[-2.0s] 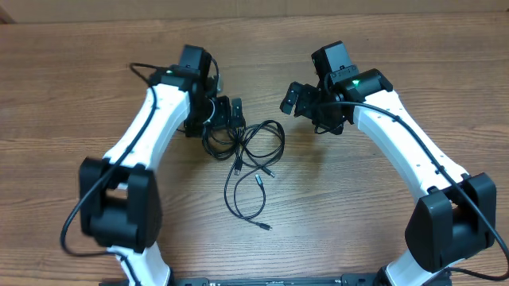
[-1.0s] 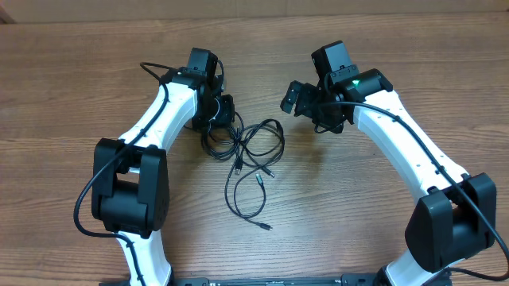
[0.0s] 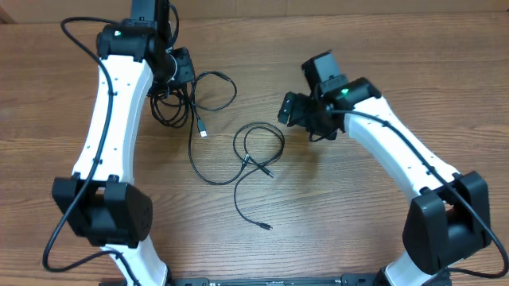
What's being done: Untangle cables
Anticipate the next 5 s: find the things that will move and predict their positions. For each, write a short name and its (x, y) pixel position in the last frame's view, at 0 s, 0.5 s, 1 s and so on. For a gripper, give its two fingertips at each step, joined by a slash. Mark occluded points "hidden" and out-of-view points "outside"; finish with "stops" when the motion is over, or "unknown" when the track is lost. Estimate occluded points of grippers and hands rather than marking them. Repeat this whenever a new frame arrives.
coiled black USB cable: (195, 116) (198, 125) (201, 134) (202, 137) (201, 138) (200, 138) (200, 138) (200, 138) (221, 140) (242, 143) (245, 143)
thin short black cable: (258, 162) (258, 162) (258, 162) (258, 162) (266, 158) (299, 121) (315, 99) stops
robot's left gripper: (181, 84)/(181, 84) (191, 106)/(191, 106) (192, 111)/(216, 105) (189, 113)/(219, 104) (188, 114)/(221, 105) (188, 116)/(223, 108) (194, 92)/(230, 85) (162, 116)/(200, 107) (187, 129)/(208, 123) (216, 128)/(229, 124) (198, 105)/(232, 93)
robot's right gripper: (281, 119)/(313, 129) (281, 138)/(301, 146) (273, 144)/(293, 153) (261, 156)/(276, 162) (279, 156)/(279, 156) (313, 95)/(313, 95) (326, 94)/(326, 94) (327, 94)/(327, 94) (327, 94)/(327, 94) (327, 94)/(327, 94) (331, 87)/(331, 87)

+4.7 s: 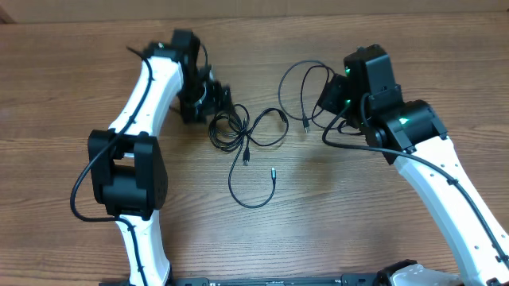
thin short black cable: (316, 98) (312, 102) (301, 110) (300, 104) (320, 93) (354, 80) (395, 75) (431, 107) (445, 119) stops
robot's left gripper: (206, 120)/(235, 110) (216, 102)/(247, 92) (256, 96)/(277, 91) (268, 96)/(268, 96) (231, 100)/(247, 92) (225, 107)/(258, 96) (223, 107)/(257, 97) (223, 107)/(257, 97) (223, 107)/(257, 96) (227, 106)/(260, 97) (228, 105)/(262, 96)
robot's right gripper: (332, 92)/(332, 92) (321, 88)/(321, 88) (311, 94)/(311, 94) (310, 97)/(310, 97) (374, 90)/(374, 90) (412, 42)/(412, 42) outside outside (477, 43)/(505, 68) (401, 69)/(429, 92) (379, 75)/(408, 95)

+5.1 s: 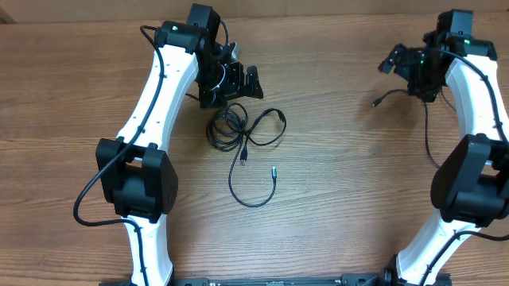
thin short black cable: (445, 118) (445, 118) (445, 118) (445, 118) (445, 104) (445, 73) (445, 55) stops
robot's left gripper: (229, 105)/(262, 96) (229, 105)/(262, 96) (229, 105)/(262, 96) (229, 105)/(262, 96) (229, 105)/(262, 96) (229, 105)/(262, 96) (220, 104)/(255, 96) stops
robot's right gripper: (381, 69)/(410, 89) (384, 70)/(399, 82) (381, 88)/(391, 96) (386, 94)/(386, 94) (422, 48)/(422, 48) outside/(461, 0) (433, 35)/(463, 47) (442, 34)/(473, 51) (433, 28)/(469, 43) (419, 39)/(452, 50) (386, 46)/(417, 46)

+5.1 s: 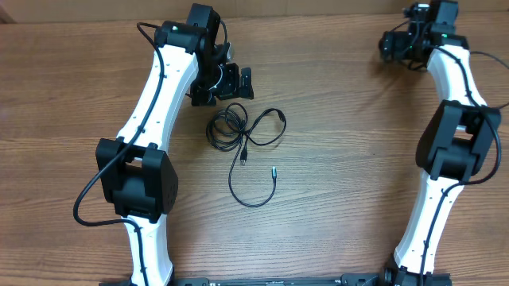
thin short black cable: (445, 55) (446, 56) (448, 58) (446, 58) (446, 58) (446, 58) (446, 59) (440, 58) (431, 57) (418, 64) (414, 57)
robot's right gripper: (380, 46)/(412, 45) (385, 58)/(394, 57) (393, 53)/(393, 53) (406, 7)/(407, 7) (394, 28)/(409, 33) (377, 53)/(393, 55) (384, 57)/(384, 57) (393, 21)/(393, 21) (395, 0)/(395, 0) (374, 15)/(402, 23) (427, 42)/(457, 56)

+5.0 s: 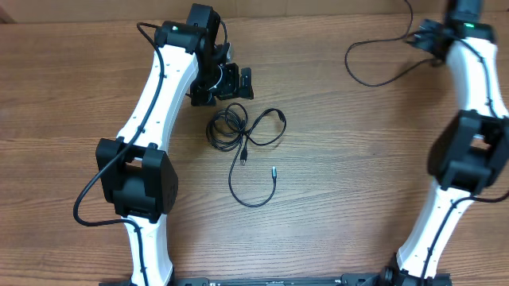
thin short black cable: (414, 57) (414, 57) (414, 57) (415, 56) (422, 52) (406, 43) stops
robot's right gripper: (427, 42)/(457, 56) (486, 77)/outside (490, 100)/outside (490, 110)/(492, 111) (502, 76)/(502, 76) (450, 2)/(476, 19) (429, 15)/(458, 32) (406, 42)/(436, 60) (412, 31)/(439, 56) (375, 61)/(404, 81) (333, 80)/(370, 93)

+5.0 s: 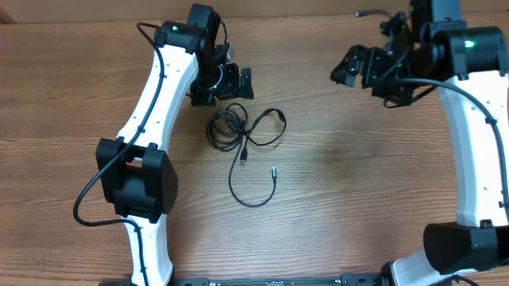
coiled black USB cable: (244, 143) (244, 143) (244, 143) (244, 143) (244, 143) (250, 143) (268, 140) (271, 132) (273, 126) (275, 123) (270, 125)
robot's left gripper: (217, 103)/(252, 97) (217, 103)/(252, 97) (217, 103)/(252, 97) (217, 103)/(252, 97) (217, 103)/(252, 97) (217, 103)/(252, 97) (217, 103)/(252, 97) (217, 103)/(252, 97) (217, 103)/(252, 97) (218, 107)/(254, 99) (227, 103)/(250, 99)
robot's right gripper: (333, 80)/(370, 93) (312, 104)/(346, 114) (296, 111)/(322, 120) (284, 120)/(304, 128) (276, 129)/(293, 138) (284, 139)/(284, 139) (287, 94)/(287, 94) (265, 94)/(265, 94) (270, 92)/(270, 92) (273, 86)/(273, 86) (270, 89)/(270, 89)

